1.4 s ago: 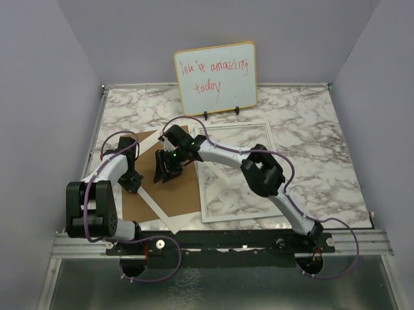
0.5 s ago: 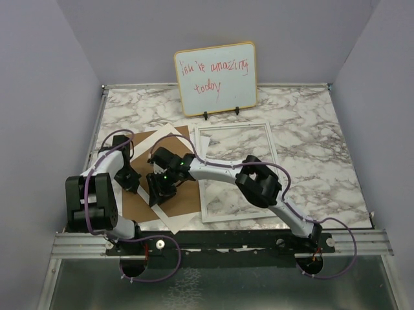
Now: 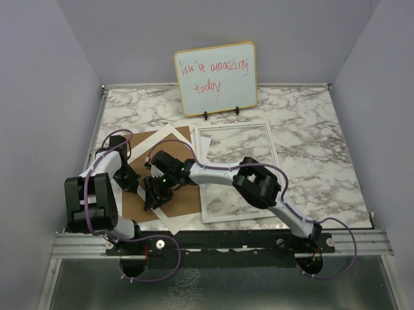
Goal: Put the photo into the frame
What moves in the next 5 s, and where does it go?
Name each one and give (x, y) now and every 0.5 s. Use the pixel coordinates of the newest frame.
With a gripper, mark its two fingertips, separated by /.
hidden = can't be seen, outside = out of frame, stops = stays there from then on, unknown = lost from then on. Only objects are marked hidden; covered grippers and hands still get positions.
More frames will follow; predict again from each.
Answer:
white mat border: (174, 176) (174, 175) (174, 175) (174, 175) (173, 173) (172, 171) (171, 169) stops
white picture frame with glass: (237, 170) (241, 170) (245, 170) (250, 170) (257, 170) (264, 169) (271, 169) (276, 169) stops
brown backing board: (159, 173) (161, 173) (162, 172) (163, 171) (161, 169) (160, 167) (158, 165) stops
robot's left gripper: (137, 191)/(137, 191) (138, 178)/(139, 177) (149, 177)/(151, 175) (150, 179)/(151, 178) (145, 173)/(146, 172) (142, 168)/(146, 165) (166, 159)/(175, 153) (201, 164)/(212, 160) (209, 169)/(214, 167) stops
robot's right gripper: (146, 211)/(153, 209) (164, 190)/(173, 189) (180, 169)/(188, 168) (203, 162)/(211, 163) (221, 161)/(230, 163) (214, 160)/(224, 160) (214, 157)/(223, 158) (222, 175)/(231, 177) (218, 177)/(226, 181) (216, 172)/(223, 176) (219, 167)/(226, 171)

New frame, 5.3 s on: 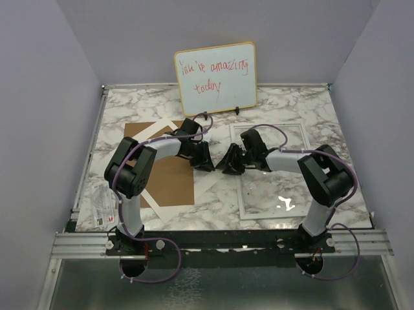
white mat border: (170, 167) (170, 167) (170, 167) (170, 167) (170, 167) (170, 167) (170, 167) (171, 168) (179, 170) (182, 176) (185, 181)
robot's left gripper: (211, 171)/(214, 170) (211, 171)/(214, 170) (210, 170)/(213, 170) (211, 171)/(214, 170) (210, 170)/(213, 170) (211, 171)/(214, 170) (211, 170)/(214, 170) (212, 176)/(218, 175) (216, 191)/(222, 190) (218, 206)/(226, 205) (204, 175)/(217, 172)
robot's right gripper: (216, 168)/(222, 172) (213, 171)/(219, 175) (219, 172)/(224, 175) (216, 170)/(221, 174) (221, 169)/(227, 173) (217, 169)/(222, 173) (215, 173)/(220, 176) (225, 166)/(230, 168) (231, 170)/(238, 173) (232, 170)/(238, 173) (225, 170)/(232, 173)

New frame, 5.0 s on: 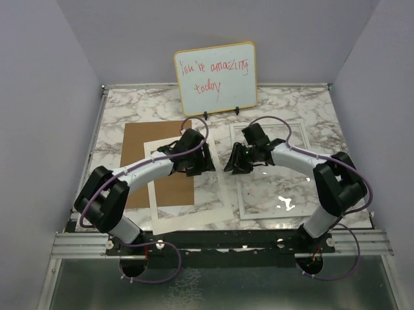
white mat border: (186, 181) (186, 181) (186, 181) (184, 184) (182, 185) (183, 185) (182, 185) (177, 185) stops
brown backing board: (157, 164) (157, 164) (157, 164) (160, 162) (162, 161) (163, 161) (164, 160) (165, 159) (167, 158) stops
white photo sheet: (167, 165) (167, 165) (167, 165) (169, 164) (171, 163) (172, 163) (173, 163) (174, 162) stops
robot's left gripper: (202, 173)/(215, 170) (153, 154)/(173, 145) (142, 157)/(159, 149) (147, 153)/(160, 148) (149, 152)/(161, 147) (150, 151)/(161, 146) (151, 150)/(162, 145) (154, 149)/(164, 144) stops
robot's right gripper: (225, 170)/(232, 173) (215, 152)/(222, 154) (209, 143)/(218, 145) (202, 150)/(210, 153) (199, 150)/(208, 154) (210, 137)/(221, 142) (212, 149)/(223, 153) (203, 151)/(212, 156) (200, 153)/(208, 157) (198, 152)/(209, 154) (207, 153)/(211, 153)

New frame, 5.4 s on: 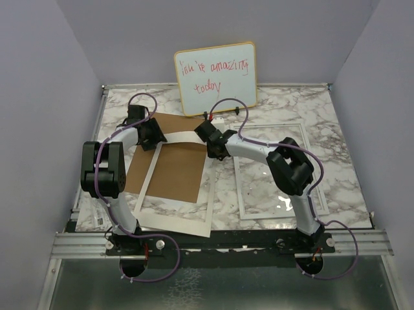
white mat border: (179, 183) (184, 180) (190, 176) (193, 171) (199, 168) (190, 165) (181, 158) (178, 148) (178, 145) (175, 138) (173, 127)
white picture frame with glass: (276, 169) (276, 169) (276, 169) (276, 169) (276, 169) (276, 169) (276, 169) (275, 169) (273, 170) (263, 170) (252, 171)
robot's left gripper: (156, 148)/(166, 142) (154, 150)/(167, 143) (152, 155)/(170, 146) (163, 151)/(177, 145) (177, 145)/(179, 144) (176, 138)/(176, 138) (170, 125)/(170, 125) (170, 110)/(170, 110) (171, 109)/(171, 109) (171, 105)/(171, 105) (168, 95)/(168, 95)
robot's right gripper: (216, 153)/(217, 153) (224, 154)/(224, 154) (225, 149)/(225, 149) (229, 144)/(229, 144) (230, 141)/(231, 141) (226, 143)/(238, 140) (233, 140)/(247, 141) (232, 160)/(242, 161) (233, 162)/(235, 162) (225, 161)/(228, 161) (209, 158)/(213, 160)

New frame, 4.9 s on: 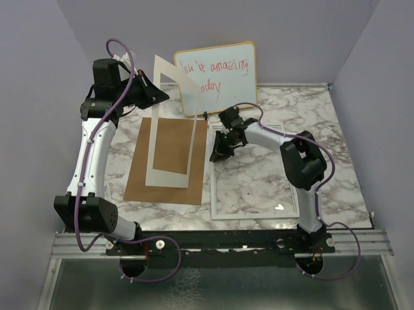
white mat border: (172, 128) (177, 125) (209, 136) (223, 149) (237, 163) (243, 165) (249, 166) (254, 168) (253, 169) stops
robot's left gripper: (168, 95)/(168, 95) (171, 92)/(171, 91) (194, 96)/(194, 96) (218, 124)/(218, 124) (219, 132)/(219, 132) (226, 144)/(226, 144) (227, 149)/(228, 148) (231, 151)/(233, 150) (226, 154)/(238, 146) (215, 156)/(233, 147) (200, 146)/(221, 140)
robot's right gripper: (211, 160)/(213, 161) (231, 131)/(239, 135) (275, 138)/(283, 143) (294, 146)/(302, 152) (293, 154)/(301, 159) (291, 158)/(299, 163) (297, 167)/(304, 172) (299, 169)/(305, 173) (298, 169)/(303, 173) (298, 169)/(303, 173) (294, 157)/(301, 161)

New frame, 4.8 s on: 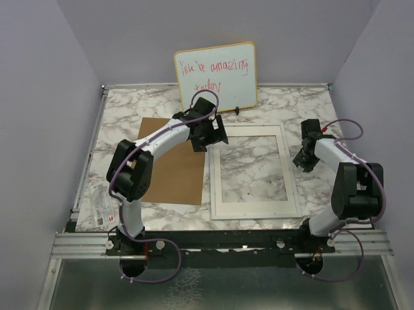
white mat border: (252, 170) (252, 170) (252, 170) (253, 170) (267, 172) (278, 174) stops
white picture frame with glass: (252, 171) (252, 171) (252, 171) (252, 171) (266, 173) (277, 174) stops
robot's left gripper: (208, 150)/(227, 143) (177, 140)/(197, 134) (154, 135)/(173, 127) (155, 139)/(169, 131) (149, 147)/(160, 139) (142, 147)/(153, 140) (182, 139)/(193, 135) (188, 144)/(196, 141) stops
robot's right gripper: (299, 166)/(305, 170) (275, 142)/(280, 147) (210, 145)/(216, 148) (197, 146)/(202, 149) (214, 152)/(219, 155) (230, 147)/(236, 150) (224, 136)/(231, 140) (218, 136)/(225, 139) (210, 137)/(218, 142) (212, 145)/(217, 151) (216, 146)/(216, 146)

